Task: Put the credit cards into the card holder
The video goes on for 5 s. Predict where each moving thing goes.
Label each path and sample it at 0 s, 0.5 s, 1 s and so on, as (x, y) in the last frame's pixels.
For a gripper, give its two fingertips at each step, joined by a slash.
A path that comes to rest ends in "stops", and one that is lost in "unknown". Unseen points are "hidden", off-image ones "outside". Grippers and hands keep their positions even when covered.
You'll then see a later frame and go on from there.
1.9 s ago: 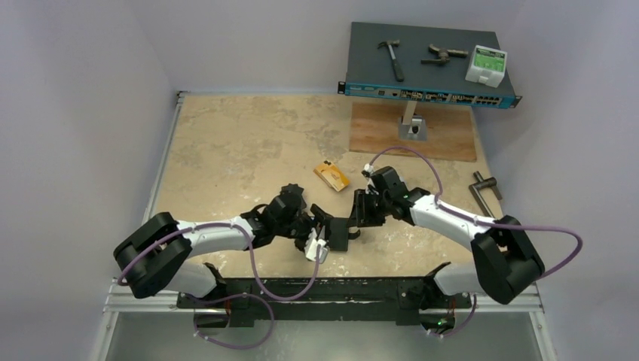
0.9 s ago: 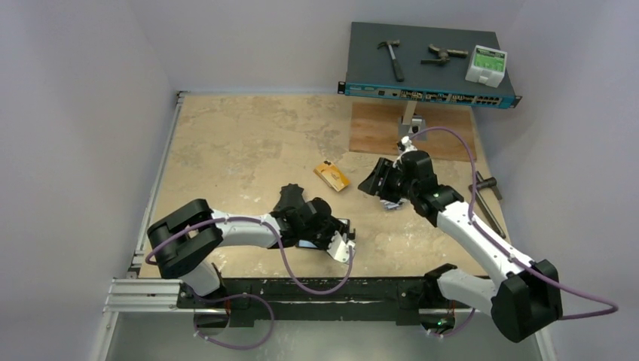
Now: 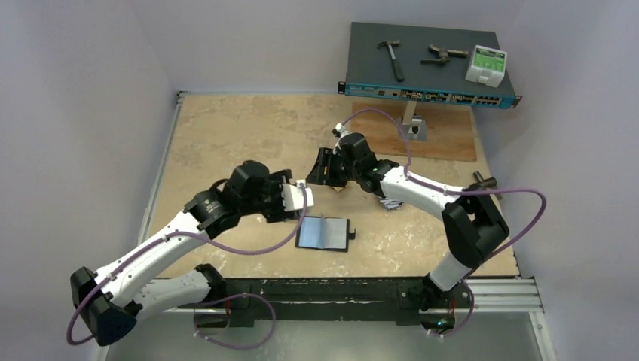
second black credit card: hidden (294, 201) (294, 201) (294, 201) (294, 201) (303, 204) (307, 203) stops
robot's left gripper: (288, 184)/(292, 208) (267, 183)/(279, 199) (272, 187)/(285, 198) (276, 191)/(286, 200) (276, 194)/(285, 201) (278, 196)/(282, 200) (279, 196)/(282, 198) (285, 195)/(288, 198) (286, 204)/(287, 209) (288, 200)/(288, 205) (291, 209)/(290, 215)
robot's right gripper: (307, 179)/(319, 181) (295, 189)/(306, 190) (294, 196)/(303, 197) (292, 197)/(300, 198) (288, 202)/(296, 204) (286, 203)/(293, 204) (295, 202)/(303, 203) (315, 200)/(326, 202) (309, 196)/(318, 198) (308, 199)/(317, 200) (306, 200)/(314, 201)

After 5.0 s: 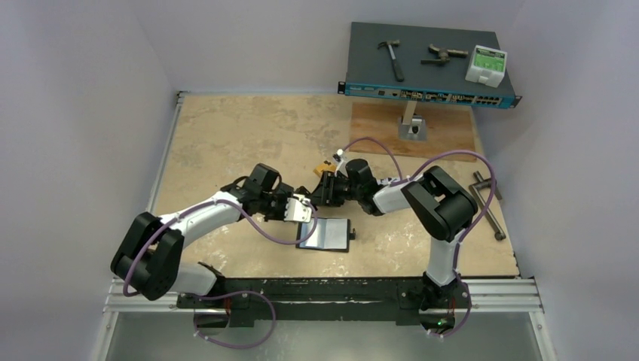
black credit card: (304, 196) (304, 196) (305, 196) (308, 196) (304, 197) (295, 200) (291, 204) (291, 209) (291, 212) stops
robot's left gripper: (291, 210)/(290, 215) (292, 214)/(290, 220) (292, 217)/(290, 223) (298, 202)/(296, 208) (288, 183)/(290, 201) (284, 196)/(286, 209) (282, 202)/(283, 213) (282, 205)/(283, 215) (283, 212)/(283, 220) (280, 208)/(280, 226) (283, 209)/(283, 213)
robot's right gripper: (306, 201)/(314, 202) (308, 208)/(313, 209) (305, 206)/(308, 206) (304, 209)/(305, 209) (305, 198)/(306, 198) (295, 196)/(296, 195) (293, 206)/(293, 204) (294, 208)/(295, 207) (293, 212)/(293, 211) stops

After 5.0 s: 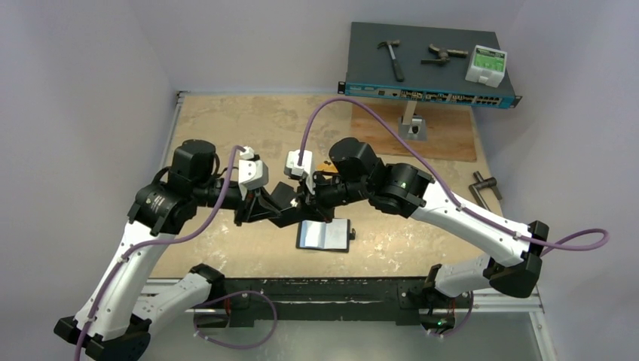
black credit card: (288, 216) (287, 212) (283, 215) (282, 218) (290, 204) (294, 181) (293, 171) (293, 167) (302, 190) (323, 228) (334, 226)
robot's left gripper: (283, 209)/(283, 213) (284, 216)/(284, 217) (284, 208)/(285, 215) (282, 215)/(282, 218) (284, 217)/(284, 218) (288, 176)/(288, 177) (286, 166)/(287, 167) (288, 163)/(288, 164) (278, 164)/(287, 181) (278, 213)/(291, 219) (280, 240)/(293, 241)
robot's right gripper: (293, 216)/(293, 215) (289, 209)/(290, 207) (288, 212)/(288, 210) (289, 215)/(289, 213) (287, 208)/(292, 187) (318, 182)/(322, 156) (309, 180)/(304, 156) (299, 166)/(297, 163) (302, 179)/(303, 178) (324, 224)/(325, 223) (338, 220)/(339, 220)

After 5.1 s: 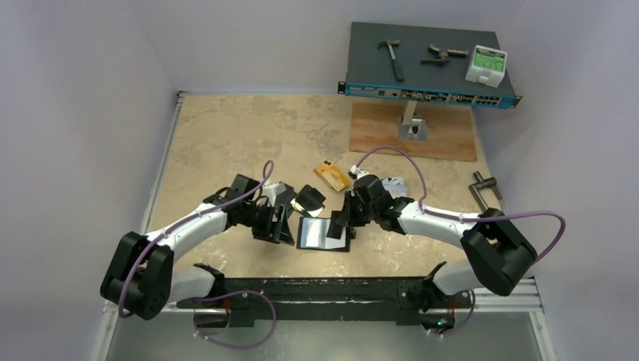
robot's left gripper: (280, 241)/(293, 243) (289, 241)/(303, 243) (297, 247)/(311, 249) (302, 246)/(315, 249) (308, 237)/(321, 240) (307, 233)/(320, 236) (305, 229)/(318, 232) (328, 211)/(330, 211) (323, 210)/(333, 216) (319, 220)/(330, 230) (312, 225)/(322, 233)
robot's right gripper: (338, 221)/(340, 221) (339, 223)/(340, 223) (338, 224)/(339, 224) (338, 225)/(339, 225) (337, 225)/(338, 225) (337, 226)/(338, 226) (337, 225)/(338, 225) (337, 227)/(338, 227) (338, 230)/(339, 230) (328, 228)/(329, 228) (325, 230)/(326, 230)

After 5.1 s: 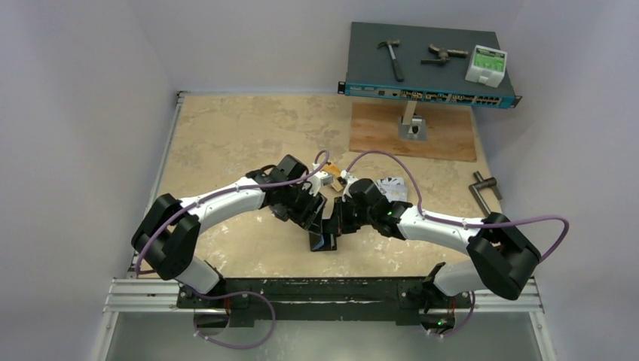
robot's left gripper: (311, 225)/(321, 232) (305, 223)/(312, 228) (302, 227)/(305, 229) stops
robot's right gripper: (325, 230)/(326, 230) (325, 230)/(326, 230) (332, 225)/(334, 225) (333, 217)/(334, 217) (324, 220)/(325, 220) (319, 223)/(320, 223) (319, 223)/(320, 223) (322, 223)/(323, 223) (330, 206)/(331, 206) (332, 215)/(333, 215) (320, 225)/(321, 225)

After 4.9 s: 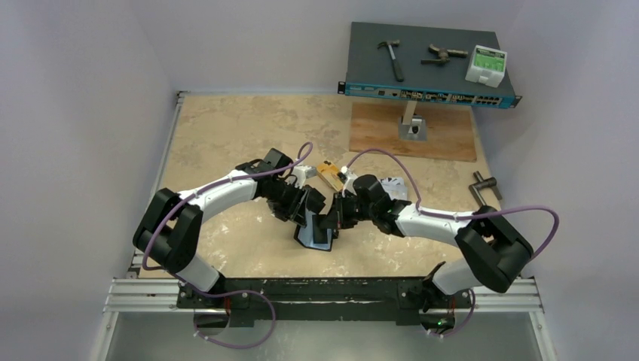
black card holder with blue sleeves: (315, 230) (313, 230) (313, 231) (312, 231) (312, 229) (315, 202) (313, 177) (312, 182) (316, 174) stops
black credit card: (321, 229) (318, 234) (315, 231) (313, 228) (318, 223) (334, 201) (351, 172) (351, 171) (338, 173) (331, 165) (333, 165)
robot's left gripper: (301, 223)/(306, 225) (300, 223)/(308, 227) (301, 224)/(310, 227) (300, 226)/(305, 228) (300, 228)/(301, 228) (312, 195)/(313, 196) (293, 179)/(293, 181) (292, 183)/(292, 185) (297, 171)/(297, 173) (296, 173)/(296, 175) (295, 178)/(295, 180)
robot's right gripper: (321, 225)/(322, 225) (318, 230)/(319, 229) (314, 224)/(315, 224) (312, 223)/(313, 223) (318, 221)/(319, 221) (331, 200)/(331, 200) (355, 160)/(356, 159) (354, 178)/(354, 176) (345, 164)/(345, 162) (336, 161)/(337, 160) (337, 164)/(338, 162)

